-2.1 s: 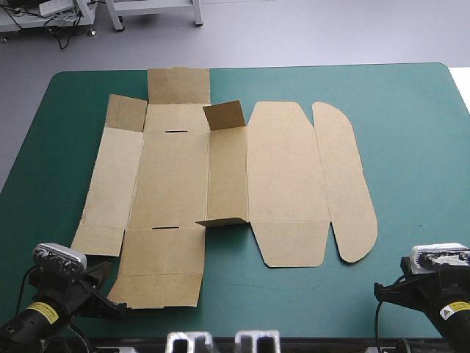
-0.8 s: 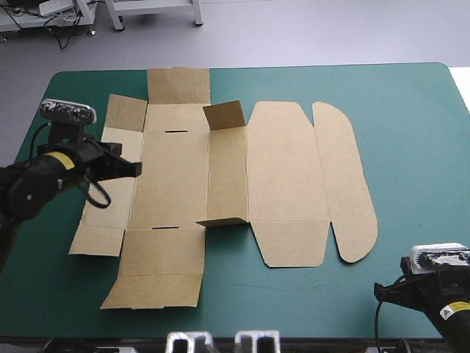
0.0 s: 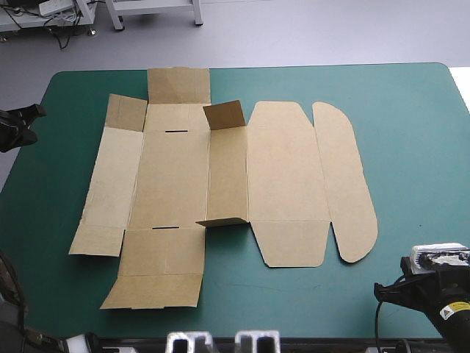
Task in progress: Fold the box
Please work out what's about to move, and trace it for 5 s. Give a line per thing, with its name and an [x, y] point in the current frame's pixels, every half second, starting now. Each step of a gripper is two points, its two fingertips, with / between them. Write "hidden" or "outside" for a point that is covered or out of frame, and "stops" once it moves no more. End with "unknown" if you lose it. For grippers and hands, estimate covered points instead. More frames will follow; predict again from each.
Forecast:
brown cardboard box: [220, 185] [220, 185] [220, 185] [222, 185] [227, 185] [234, 195] [251, 199] [251, 217] [263, 235] [261, 243] [260, 245]
left gripper: [43, 110]/[37, 138] [63, 141]/[65, 166] [88, 183]/[96, 192] [105, 197]/[114, 197] [119, 197]/[125, 197] [125, 187]/[129, 188] [156, 138]/[159, 140] [186, 120]/[188, 124] [214, 127]/[214, 132] [222, 152]/[222, 156] [223, 153]/[223, 157]
right gripper: [402, 260]/[408, 259] [402, 260]/[408, 259] [402, 260]/[408, 259] [402, 260]/[408, 259] [402, 260]/[408, 259] [402, 260]/[408, 259] [402, 260]/[408, 259] [402, 260]/[407, 259] [403, 253]/[408, 251] [423, 171]/[428, 168] [383, 111]/[386, 107]

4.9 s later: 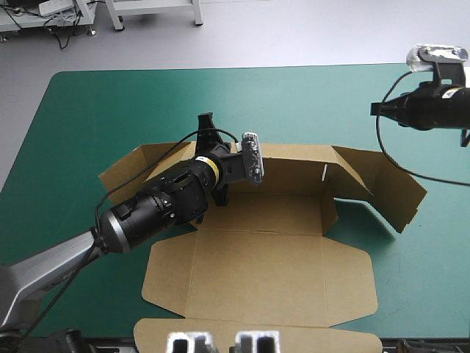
brown cardboard box: [261, 245] [256, 245] [252, 245] [249, 245] stops
right gripper: [385, 107]/[388, 104] [368, 134]/[370, 130] [352, 160]/[353, 155] [342, 178]/[342, 173] [341, 183]/[341, 179] [338, 191]/[338, 187] [333, 204]/[333, 200] [321, 215]/[322, 211] [315, 207]/[316, 202] [319, 191]/[320, 186] [322, 184]/[322, 180]

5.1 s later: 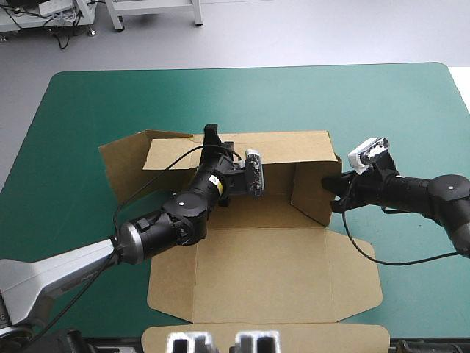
brown cardboard box: [248, 241] [249, 240] [253, 241] [253, 242] [253, 240] [258, 233] [266, 227] [265, 235] [264, 232] stops
left gripper: [225, 154]/[225, 159] [228, 141]/[227, 169] [239, 150]/[238, 184] [258, 157]/[255, 191] [287, 159]/[278, 195] [217, 118]/[214, 148] [110, 96]/[115, 113] [65, 115]/[76, 126] [68, 130]/[77, 142] [78, 137]/[84, 152] [93, 142]/[96, 159]
right gripper: [322, 184]/[322, 179] [322, 182]/[323, 177] [323, 181]/[324, 176] [323, 180]/[324, 176] [325, 178]/[325, 174] [332, 167]/[334, 163] [337, 153]/[339, 149] [315, 152]/[318, 149] [306, 145]/[310, 143] [309, 131]/[314, 128] [318, 125]/[326, 122]

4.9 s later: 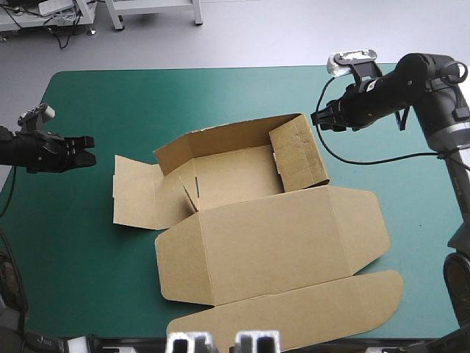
brown cardboard box: [264, 232] [264, 232] [264, 232] [265, 234] [252, 209] [236, 181] [235, 167] [251, 173] stops
left gripper: [93, 143]/[95, 160] [94, 142]/[97, 158] [94, 141]/[98, 157] [89, 143]/[92, 149] [79, 135]/[80, 140] [74, 129]/[75, 133] [93, 117]/[94, 121] [141, 111]/[141, 116] stops
right gripper: [320, 122]/[328, 119] [314, 133]/[322, 131] [307, 144]/[317, 142] [308, 149]/[312, 148] [322, 121]/[327, 119] [334, 98]/[338, 96] [331, 86]/[335, 85] [326, 88]/[330, 86] [324, 89]/[328, 88] stops

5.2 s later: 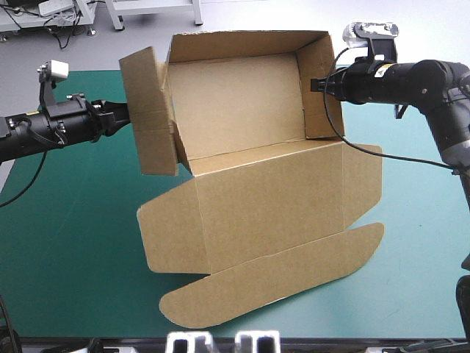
brown cardboard box: [253, 173] [245, 170] [254, 173] [257, 171] [253, 166] [246, 156] [252, 158] [255, 161] [247, 156] [252, 159] [256, 161]
left gripper: [142, 110]/[143, 114] [148, 104]/[149, 109] [101, 72]/[102, 77] [73, 77]/[74, 82] [77, 86]/[78, 91] [108, 90]/[108, 95] [137, 82]/[138, 86] [141, 83]/[142, 88] [146, 86]/[147, 90] [159, 86]/[160, 91] [170, 87]/[171, 92]
right gripper: [322, 88]/[326, 86] [317, 88]/[321, 86] [332, 92]/[337, 90] [351, 92]/[355, 91] [356, 89]/[360, 88] [346, 82]/[350, 81] [337, 83]/[342, 83] [334, 84]/[339, 83] [330, 81]/[334, 80] stops

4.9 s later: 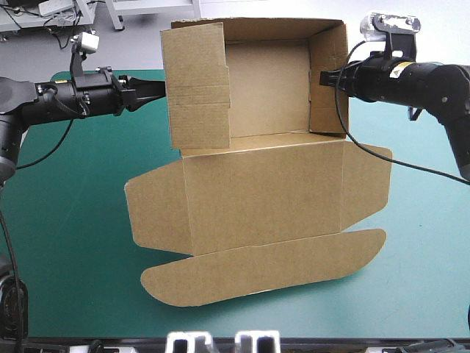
brown cardboard box: [256, 160] [257, 161] [258, 162] [248, 168] [216, 177] [205, 194] [227, 211] [237, 223] [237, 223] [231, 221] [231, 214]
left gripper: [168, 86]/[169, 91] [176, 89]/[177, 94] [184, 91]/[185, 97] [180, 107]/[180, 112] [158, 104]/[157, 110] [140, 114]/[134, 119] [165, 130]/[158, 132] [180, 142]/[174, 144] [183, 145]/[177, 147] [192, 146]/[174, 144] [192, 142]/[168, 138]
right gripper: [330, 81]/[335, 80] [328, 83]/[332, 82] [325, 84]/[329, 84] [311, 89]/[316, 88] [277, 102]/[283, 102] [268, 115]/[273, 115] [288, 125]/[294, 125] [290, 137]/[296, 137] [289, 140]/[295, 140] [284, 143]/[299, 142] [284, 138]/[302, 135]

